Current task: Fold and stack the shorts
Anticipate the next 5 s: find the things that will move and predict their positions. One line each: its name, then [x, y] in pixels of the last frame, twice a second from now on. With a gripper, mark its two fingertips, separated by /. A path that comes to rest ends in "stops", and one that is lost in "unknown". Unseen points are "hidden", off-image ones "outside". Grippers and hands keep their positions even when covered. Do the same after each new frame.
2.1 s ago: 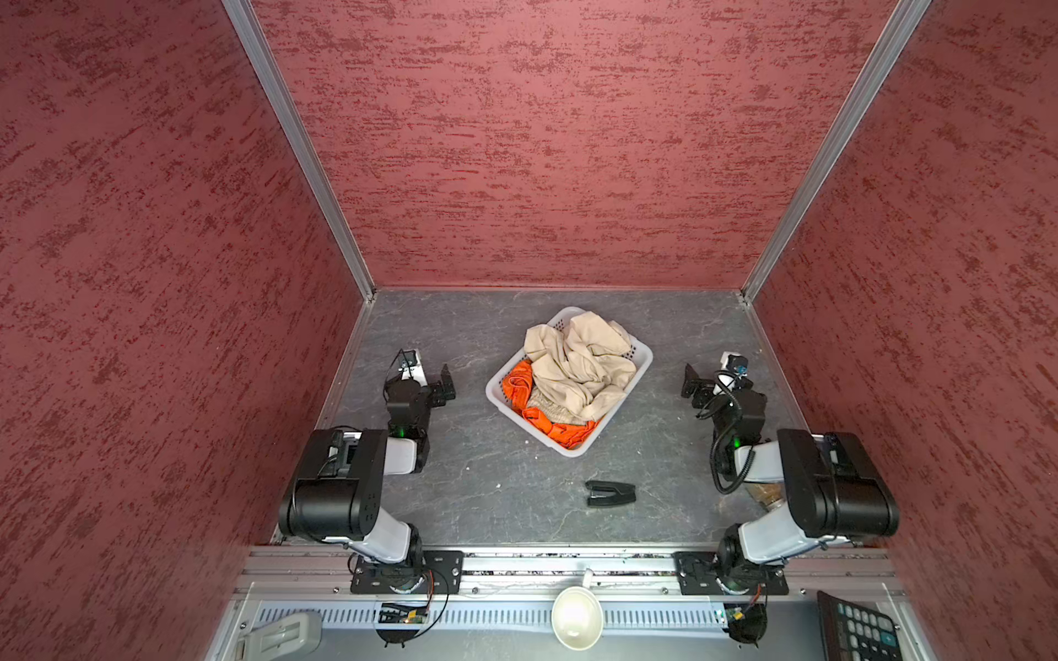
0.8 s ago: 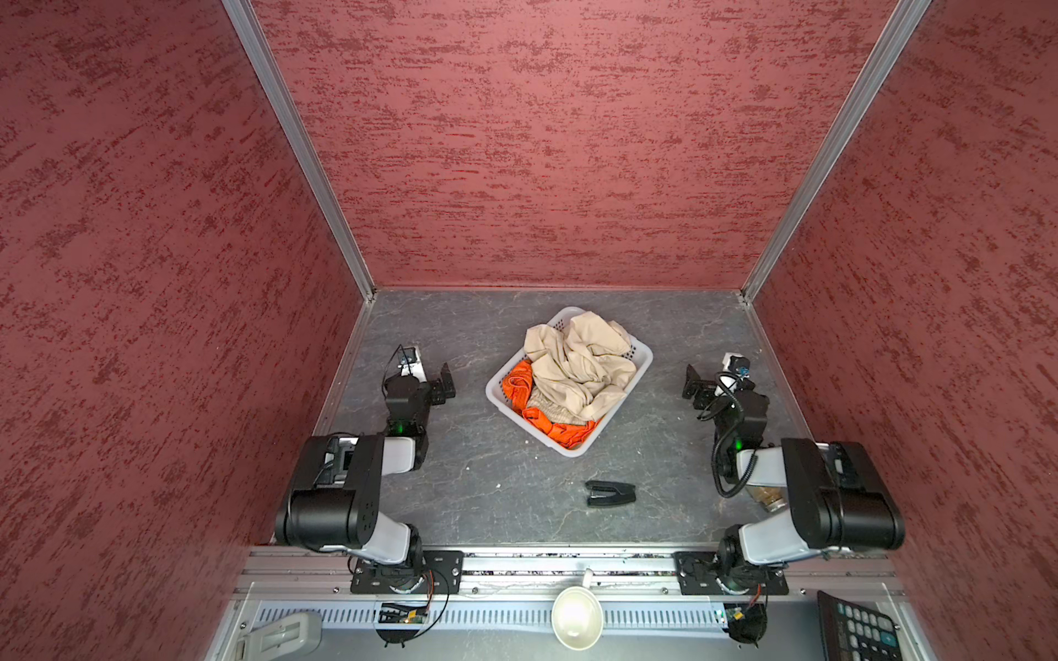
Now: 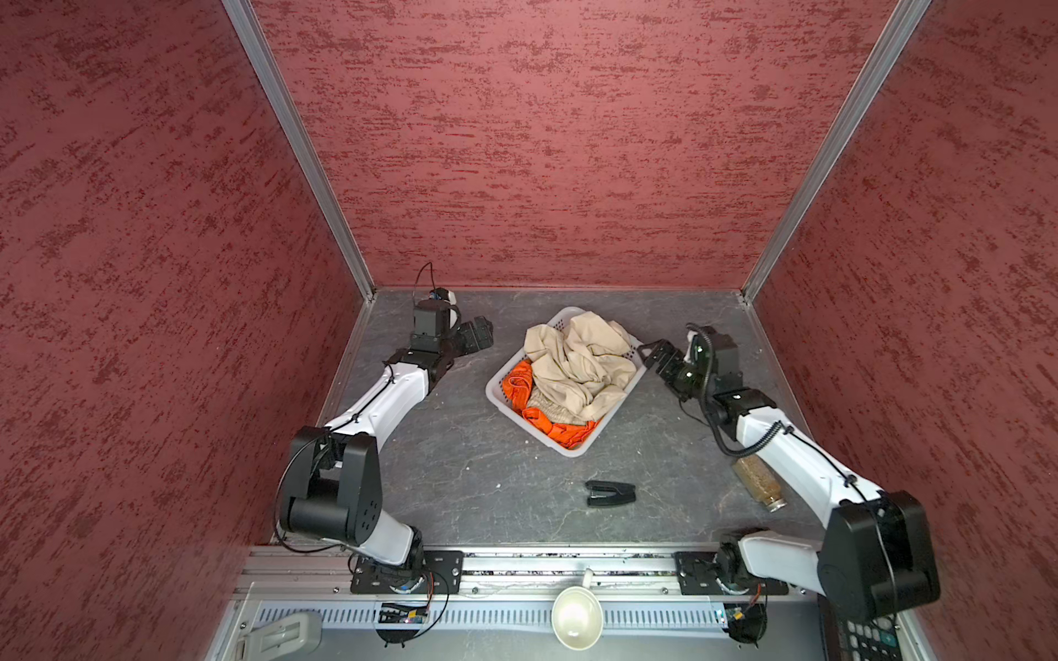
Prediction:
beige drawstring shorts: [579, 365] [559, 362] [468, 355] [464, 355] [451, 349] [438, 344] stops
white plastic basket: [570, 380] [550, 375] [463, 367] [458, 369] [446, 363] [434, 356] stops
orange shorts: [550, 402] [537, 397] [463, 390] [458, 392] [445, 385] [433, 376] [426, 369] stops
robot's left gripper: [457, 336]/[490, 326] [453, 341]/[483, 326] [424, 342]/[455, 325] [455, 375]/[486, 358] [418, 375]/[448, 359] [399, 340]/[430, 328] [456, 340]/[488, 332] [453, 351]/[484, 343] [443, 355]/[475, 353] [402, 336]/[433, 322] [416, 337]/[442, 321]
robot's right gripper: [638, 349]/[661, 372] [583, 354]/[604, 378] [497, 329]/[519, 347] [540, 331]/[563, 349] [561, 350]/[585, 369] [567, 350]/[592, 369] stops

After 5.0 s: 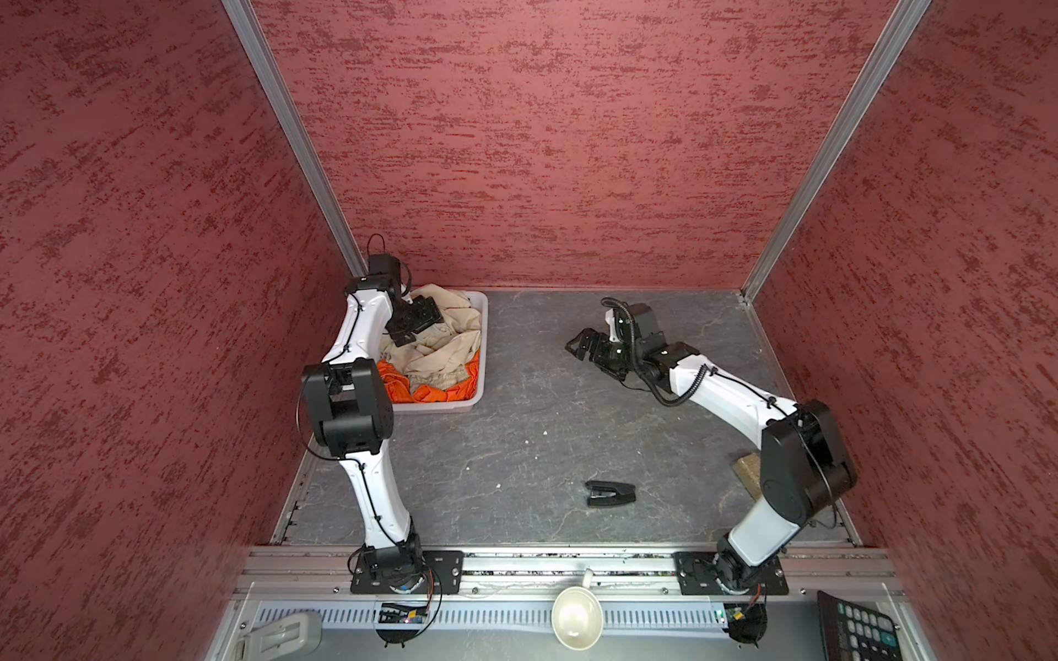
beige drawstring shorts: [431, 339] [433, 335] [455, 288] [531, 313] [591, 387] [592, 389] [586, 384] [580, 379] [584, 374] [580, 370] [573, 365]
robot's left gripper: [416, 337]/[442, 321] [432, 309]/[433, 308] [437, 216]/[437, 216] [548, 239]/[549, 239] [506, 311]/[538, 297] [491, 329]/[524, 314] [479, 316]/[514, 306] [533, 361]/[566, 363] [550, 403]/[575, 408] [553, 396]/[554, 396] [524, 358]/[525, 359]
robot's right gripper: [568, 346]/[596, 362] [572, 340]/[599, 356] [576, 317]/[603, 330] [633, 288]/[663, 304] [614, 348]/[651, 360] [586, 414]/[599, 415] [570, 330]/[589, 334] [614, 379]/[640, 390] [622, 422]/[647, 437] [632, 404]/[633, 404] [640, 355]/[641, 355]

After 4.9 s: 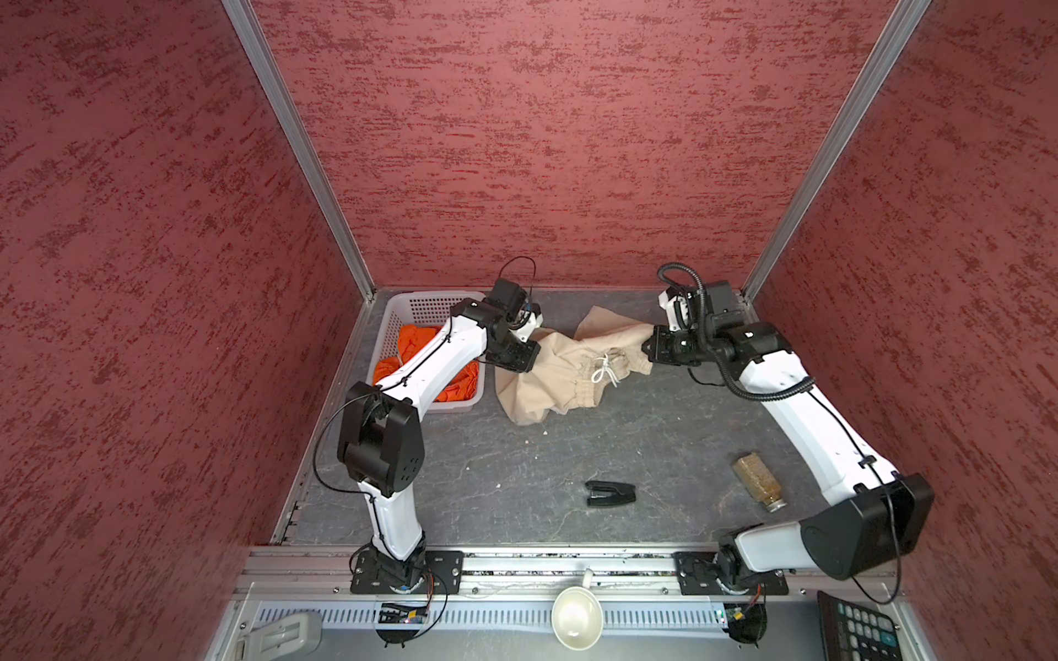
beige drawstring shorts: [570, 364] [583, 372] [591, 375] [595, 375] [594, 375] [593, 375] [593, 368] [605, 330] [605, 307] [606, 337] [622, 258]
robot's left gripper: [530, 367]/[531, 367] [529, 360]/[541, 364] [517, 362]/[536, 360] [526, 431]/[546, 417] [534, 449]/[553, 432] [540, 445]/[553, 433] [545, 426]/[546, 426] [529, 304]/[530, 303] [506, 255]/[507, 254] [521, 234]/[522, 234] [536, 221]/[537, 220]
robot's right gripper: [642, 348]/[643, 349] [631, 395]/[644, 402] [654, 393]/[677, 405] [652, 415]/[667, 432] [643, 418]/[654, 431] [642, 420]/[651, 429] [648, 416]/[649, 417] [682, 297]/[683, 298] [716, 261]/[717, 261] [688, 255]/[689, 256] [702, 212]/[703, 213]

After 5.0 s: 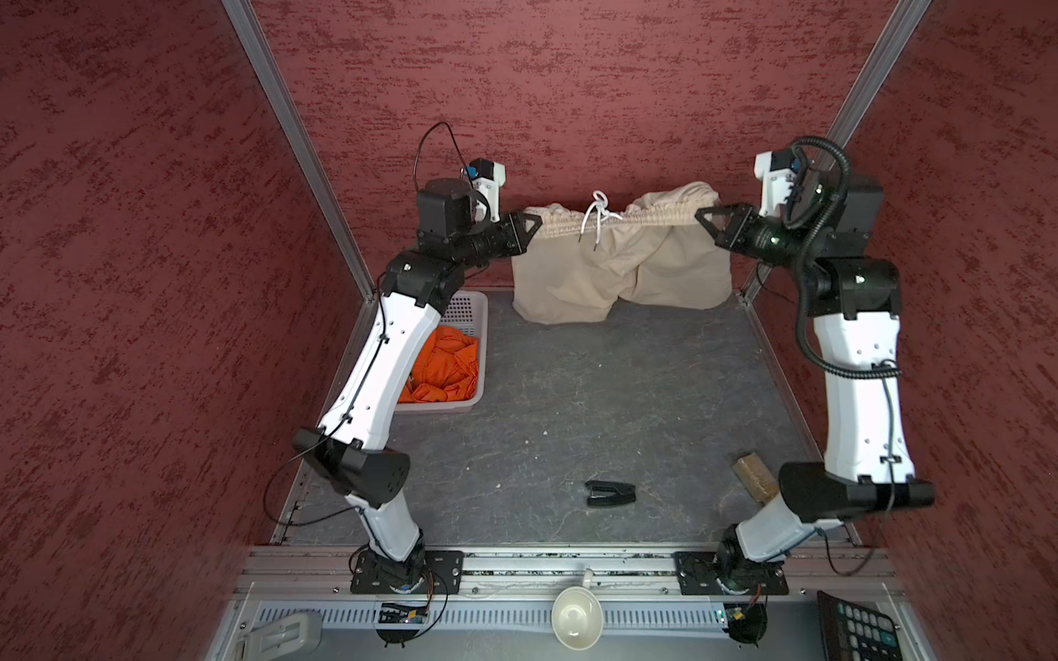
beige drawstring shorts: [622, 258] [598, 347] [598, 365] [598, 367] [598, 367] [601, 361] [602, 359] [601, 358] [597, 354] [601, 357] [606, 360]
robot's left gripper: [536, 221]/[537, 220] [542, 392]/[543, 392] [534, 429]/[547, 427] [532, 407]/[547, 405] [528, 449]/[536, 449] [560, 446]/[570, 447] [560, 411]/[569, 411] [572, 429]/[578, 430] [615, 437]/[623, 440] [535, 366]/[542, 364] [530, 382]/[535, 383]
robot's right gripper: [702, 212]/[703, 213] [674, 408]/[675, 409] [676, 432]/[686, 444] [663, 395]/[675, 406] [625, 437]/[636, 446] [656, 397]/[669, 406] [656, 403]/[667, 414] [653, 400]/[664, 410] [670, 376]/[682, 385] [625, 394]/[638, 402] [609, 432]/[620, 439]

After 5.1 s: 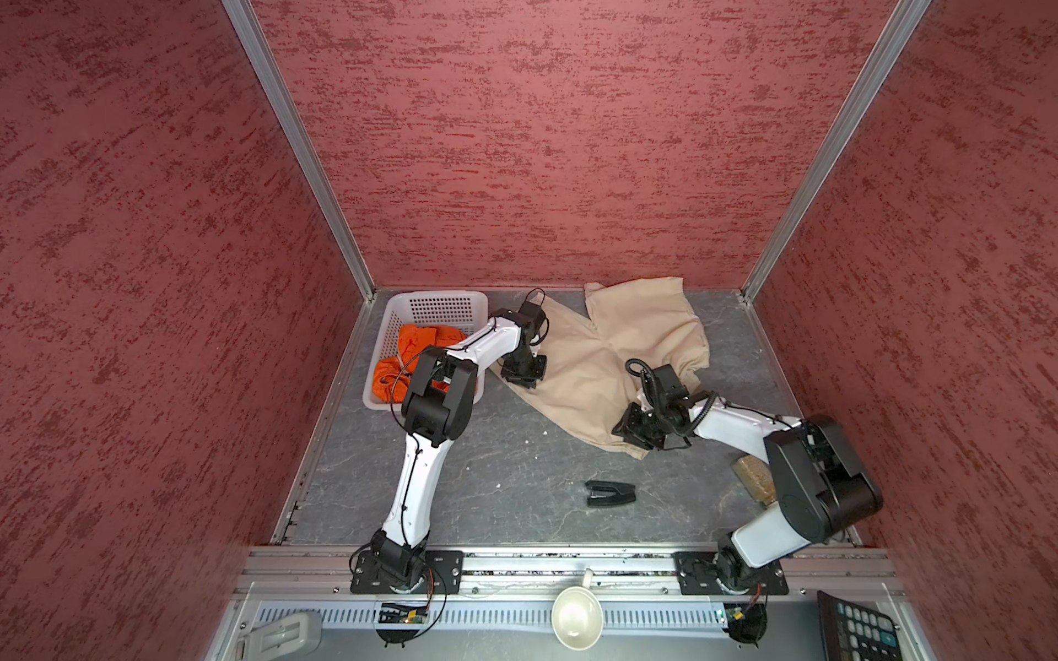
beige drawstring shorts: [607, 360] [605, 388] [605, 388] [605, 390] [602, 393] [602, 393] [599, 392] [595, 392] [591, 392] stops
white plastic basket: [426, 352] [426, 352] [426, 352] [426, 352] [426, 352] [426, 352] [426, 352] [421, 353] [406, 356] [387, 361] [379, 364]
orange shorts: [426, 365] [426, 365] [426, 365] [426, 365] [426, 365] [426, 365] [426, 365] [423, 365] [408, 369] [387, 377] [377, 380]
robot's left gripper: [530, 388]/[535, 389] [535, 441]/[543, 441] [538, 370]/[543, 369] [525, 419]/[527, 418] [529, 393]/[536, 392] [532, 343]/[536, 342] [520, 356]/[522, 356] [504, 351]/[514, 348] [493, 366]/[503, 363] [461, 370]/[471, 367] [503, 394]/[511, 392]
robot's right gripper: [615, 434]/[626, 441] [667, 445]/[680, 456] [664, 387]/[677, 397] [667, 402]/[680, 409] [665, 367]/[678, 374] [654, 344]/[664, 353] [673, 357]/[682, 367] [667, 345]/[677, 357] [646, 365]/[656, 376] [628, 389]/[639, 401] [641, 377]/[652, 388]

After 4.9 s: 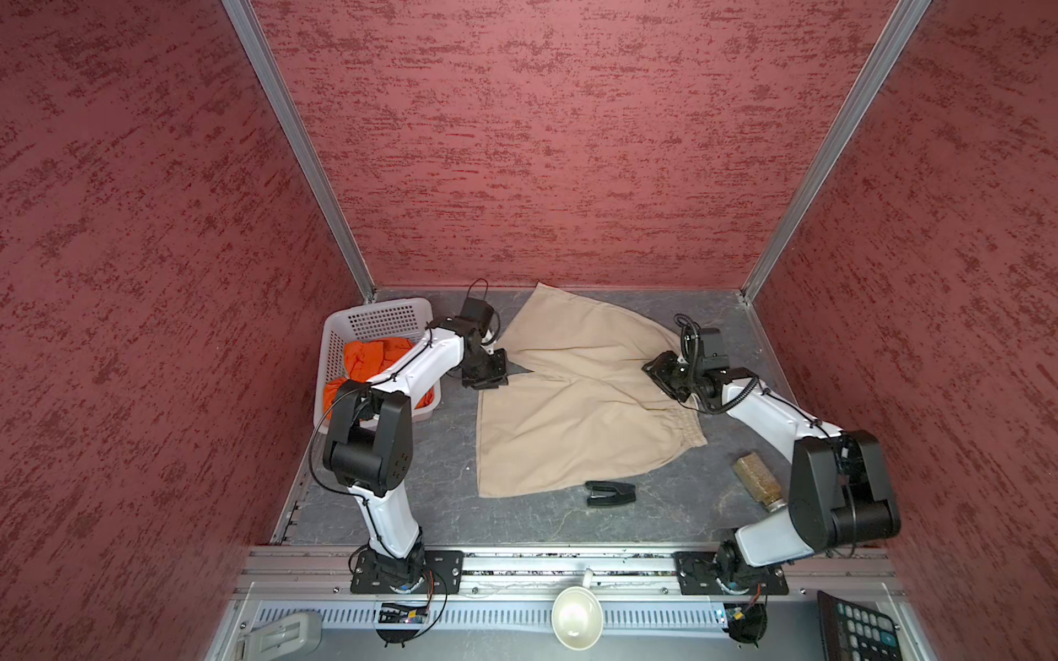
robot's left gripper: [497, 386]/[506, 383] [508, 403]/[512, 402] [492, 369]/[500, 367] [491, 396]/[504, 390] [496, 409]/[509, 403] [482, 422]/[497, 410] [458, 454]/[470, 437] [452, 459]/[461, 443] [456, 457]/[464, 444] [457, 454]/[457, 453] [452, 441]/[453, 441]
robot's right gripper: [642, 369]/[652, 380] [642, 409]/[650, 419] [637, 391]/[648, 405] [676, 434]/[686, 456] [673, 435]/[676, 445] [674, 442]/[675, 443] [675, 441]/[676, 442] [675, 441]/[676, 442] [675, 442]/[676, 443] [677, 447]/[677, 448] [685, 458]/[686, 459]

